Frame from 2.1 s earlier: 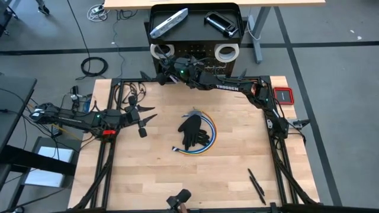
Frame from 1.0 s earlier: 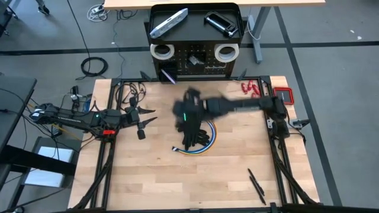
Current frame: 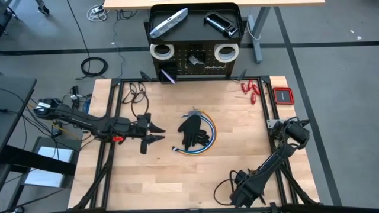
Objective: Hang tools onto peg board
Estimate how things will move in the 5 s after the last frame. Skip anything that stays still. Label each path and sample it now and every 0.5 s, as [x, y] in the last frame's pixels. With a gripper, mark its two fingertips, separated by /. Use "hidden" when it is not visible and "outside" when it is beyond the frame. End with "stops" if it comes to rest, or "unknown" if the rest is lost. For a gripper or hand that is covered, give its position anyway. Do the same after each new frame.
black pen: [258, 191] [256, 189] [229, 163] hidden [219, 156] [218, 156] [217, 151] [173, 123] [157, 101] [159, 88] [163, 76]
black pen: [256, 182] hidden [235, 158] hidden [235, 158] [235, 158] hidden [235, 158] stops
robot's left gripper: [165, 132]/[165, 137] [167, 136]/[166, 141] [165, 134]/[165, 140] [164, 132]/[164, 138] [164, 129]/[164, 135] [166, 129]/[166, 134] [157, 122]/[158, 128] [154, 116]/[156, 121] [145, 107]/[147, 112] [139, 98]/[143, 103] [141, 85]/[145, 89]
robot's right gripper: [257, 194]/[262, 186] [247, 182]/[250, 178] [221, 157]/[221, 157] [217, 156]/[218, 154] [225, 162]/[227, 157] [224, 158]/[224, 157] [219, 152]/[219, 151] [181, 127]/[182, 126] [160, 108]/[161, 106] [169, 83]/[170, 82] [171, 78]/[173, 78]

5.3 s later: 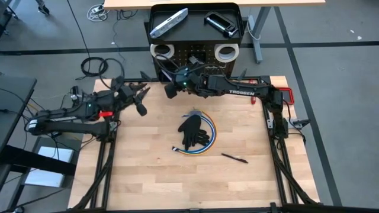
black pen: [235, 158] [235, 158] [235, 158] [235, 158] hidden [235, 158] [234, 158] [232, 155] [227, 151] [216, 139] [198, 115]
robot's left gripper: [147, 84]/[150, 87] [148, 82]/[151, 85] [144, 81]/[147, 84] [145, 92]/[147, 96] [150, 96]/[151, 99] [163, 113]/[163, 117] [170, 118]/[171, 121] [173, 116]/[174, 119] [165, 107]/[166, 110] [153, 106]/[154, 109] [149, 108]/[150, 111]
robot's right gripper: [173, 80]/[174, 79] [170, 78]/[171, 78] [170, 76]/[174, 75] [176, 91]/[179, 86] [203, 144]/[204, 138] [228, 158]/[231, 153] [241, 163]/[242, 158] [239, 156]/[239, 152] [231, 152]/[232, 150] [227, 149]/[228, 147] [221, 141]/[222, 139]

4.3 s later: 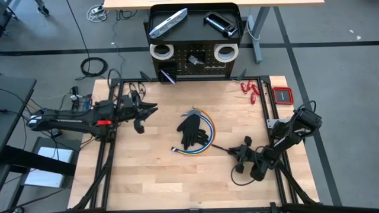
black pen: [223, 149] [205, 125] [187, 101] hidden hidden hidden hidden hidden [171, 77] stops
robot's left gripper: [158, 105]/[159, 108] [148, 108]/[149, 111] [149, 104]/[151, 107] [149, 104]/[150, 107] [149, 104]/[150, 107] [150, 101]/[152, 104] [150, 100]/[152, 105] [137, 98]/[141, 100] stops
robot's right gripper: [228, 150]/[230, 147] [225, 150]/[226, 148] [197, 110]/[198, 109] [176, 83]/[177, 81] [175, 77]/[177, 75] [172, 74]/[175, 71] [174, 90]/[176, 84] [191, 123]/[193, 117] [201, 127]/[206, 120] [208, 125]/[212, 117] [215, 130]/[219, 123]

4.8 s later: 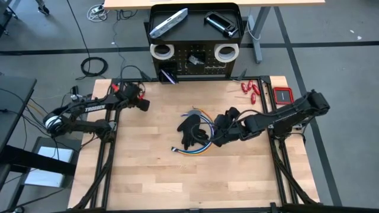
clear safety glasses: [138, 91] [138, 91] [138, 91] [138, 91] [156, 99] [174, 107] [189, 113] [194, 113] [199, 123] [201, 129] [203, 133]
robot's left gripper: [137, 99]/[141, 101] [136, 98]/[140, 100] [135, 94]/[139, 95] [141, 104]/[144, 106] [161, 122]/[162, 122] [180, 125]/[180, 125] [196, 127]/[196, 128] [197, 127]/[198, 129] [187, 127]/[190, 134] [205, 138]/[205, 146] [201, 143]/[202, 151]
robot's right gripper: [213, 127]/[217, 120] [215, 131]/[220, 124] [215, 132]/[220, 125] [218, 130]/[223, 123] [225, 129]/[229, 122] [208, 136]/[211, 129] [193, 129]/[197, 120] [192, 129]/[192, 127] [197, 135]/[197, 134] [208, 152]/[208, 151] [208, 151]/[207, 150]

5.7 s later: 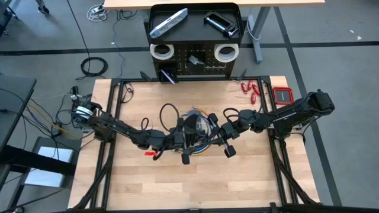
clear safety glasses: [201, 127] [201, 124] [198, 121] [191, 114] [198, 106] [195, 107] [195, 107] [197, 105] [199, 107] [198, 114] [199, 121]
robot's left gripper: [203, 131]/[205, 144] [208, 132]/[209, 142] [205, 134]/[207, 139] [195, 122]/[197, 125] [202, 113]/[204, 115] [202, 112]/[204, 115] [200, 115]/[202, 118] [202, 114]/[204, 118] [196, 113]/[198, 119] [186, 118]/[189, 125] [199, 122]/[199, 128]
robot's right gripper: [202, 144]/[202, 143] [201, 143]/[201, 142] [199, 141]/[199, 139] [214, 139]/[213, 131] [216, 131]/[218, 124] [201, 122]/[207, 112] [194, 125]/[199, 111] [194, 116]/[199, 108] [195, 114]/[197, 110] [197, 129]/[196, 128] [206, 138]/[204, 137]

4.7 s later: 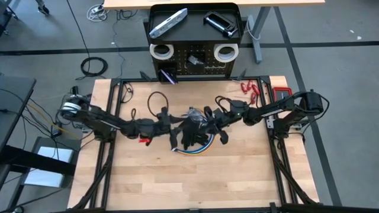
clear safety glasses: [197, 117] [201, 123] [204, 128] [205, 128] [205, 126] [205, 117] [206, 108] [205, 104] [203, 100] stops
robot's left gripper: [187, 119]/[189, 125] [205, 124]/[204, 130] [209, 131]/[207, 138] [204, 122]/[202, 129] [203, 123]/[203, 124] [202, 110]/[202, 111] [203, 102]/[203, 103] [203, 101]/[203, 102] [199, 96]/[200, 96] [198, 91]/[198, 91] [199, 92]/[199, 93]
robot's right gripper: [198, 132]/[198, 130] [208, 142]/[207, 141] [213, 146]/[211, 145] [214, 146]/[213, 145] [213, 143]/[211, 142] [215, 133]/[211, 129] [208, 118]/[209, 109] [207, 110]/[210, 100] [209, 107]/[215, 97] [194, 120]/[198, 113] [201, 103]/[204, 100]

